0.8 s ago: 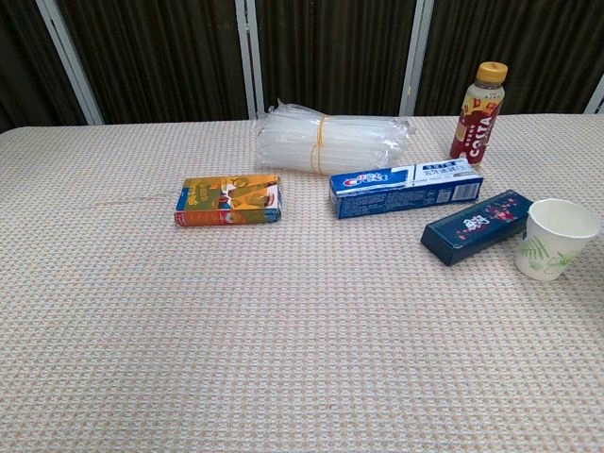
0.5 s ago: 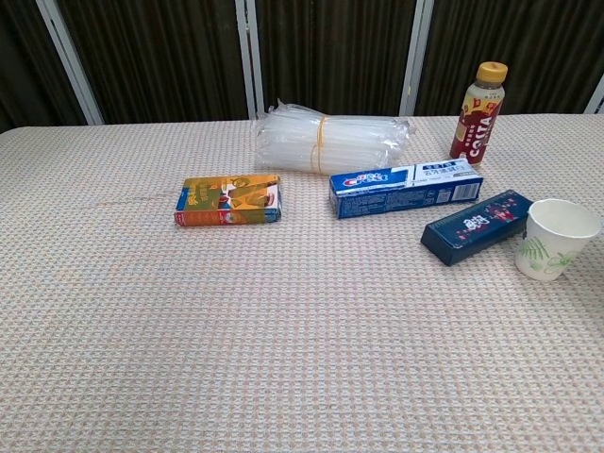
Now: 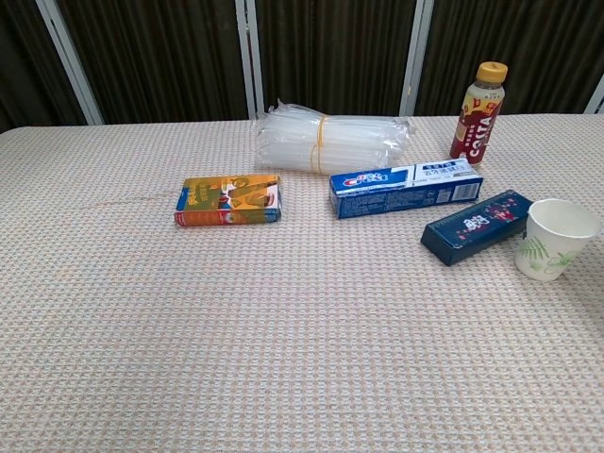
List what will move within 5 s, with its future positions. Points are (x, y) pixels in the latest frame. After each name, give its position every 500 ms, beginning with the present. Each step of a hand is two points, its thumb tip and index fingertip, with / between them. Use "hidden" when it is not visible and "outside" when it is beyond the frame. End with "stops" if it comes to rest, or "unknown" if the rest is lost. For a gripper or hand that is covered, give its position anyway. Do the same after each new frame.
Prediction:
white paper cup with leaf print: (556, 239) (556, 239) (556, 239) (555, 241) (544, 238) (529, 260) (550, 266) (588, 260) (594, 249) (588, 238) (591, 240)
right robot hand: outside (602, 212)/(557, 135) (588, 245)/(547, 174) (572, 256)/(546, 202) (557, 248)/(543, 205) (545, 268)/(532, 226) (574, 277)/(561, 232) outside outside (597, 268)/(570, 205) (588, 268)/(566, 217)

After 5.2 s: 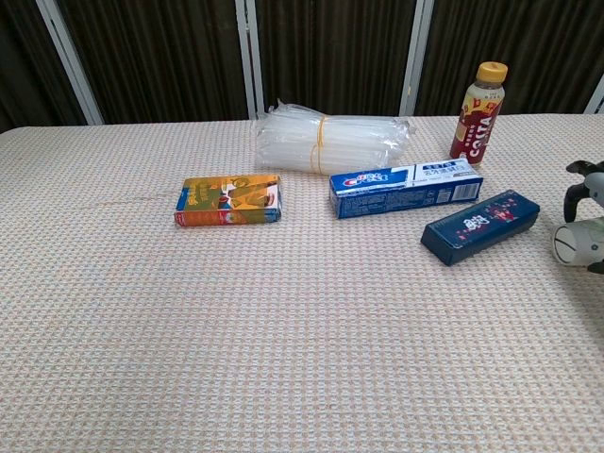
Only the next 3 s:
white paper cup with leaf print: (593, 241) (595, 240) (563, 215) (576, 208) (599, 235) (602, 238) (602, 243)
right robot hand: (587, 268)/(569, 223) (584, 261)/(575, 225) (543, 223)/(552, 186) (555, 205)/(578, 174) (583, 231)/(602, 199) (599, 224)/(602, 191) (587, 178)/(602, 146)

